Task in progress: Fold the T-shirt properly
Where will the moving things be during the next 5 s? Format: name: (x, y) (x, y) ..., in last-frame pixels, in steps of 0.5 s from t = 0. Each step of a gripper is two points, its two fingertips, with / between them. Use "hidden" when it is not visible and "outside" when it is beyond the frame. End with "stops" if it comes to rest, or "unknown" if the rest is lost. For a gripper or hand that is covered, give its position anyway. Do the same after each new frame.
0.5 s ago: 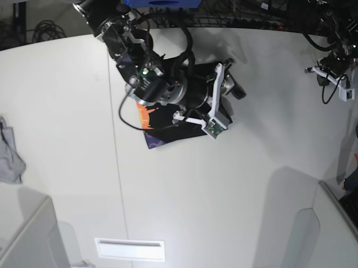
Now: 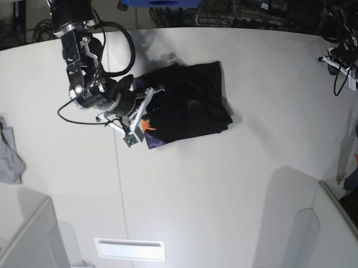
black T-shirt with orange and purple print: (183, 103) (184, 102) (184, 101) (184, 100) (182, 98) (180, 96) (178, 94) (178, 90) stops
robot's left gripper: (330, 74)/(330, 74) (330, 75)/(330, 75) (328, 75)/(328, 75) (285, 94)/(261, 90) (225, 102)/(206, 105) (198, 105)/(192, 106) (194, 108)/(190, 104) (170, 104)/(171, 98) (170, 109)/(172, 104) (171, 110)/(172, 105) (163, 126)/(169, 101)
robot's right gripper: (151, 119)/(151, 119) (206, 79)/(206, 79) (180, 108)/(180, 108) (155, 106)/(155, 106) (147, 102)/(147, 102) (120, 108)/(119, 108) (85, 99)/(84, 99) (74, 87)/(74, 87) (78, 85)/(77, 85) stops

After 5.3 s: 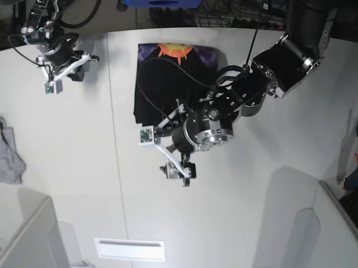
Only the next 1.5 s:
robot's left gripper: (167, 170)/(164, 141) (249, 135)/(249, 135) (267, 13)/(266, 13) outside
robot's right gripper: (79, 84)/(79, 84) (68, 61)/(68, 61) outside outside

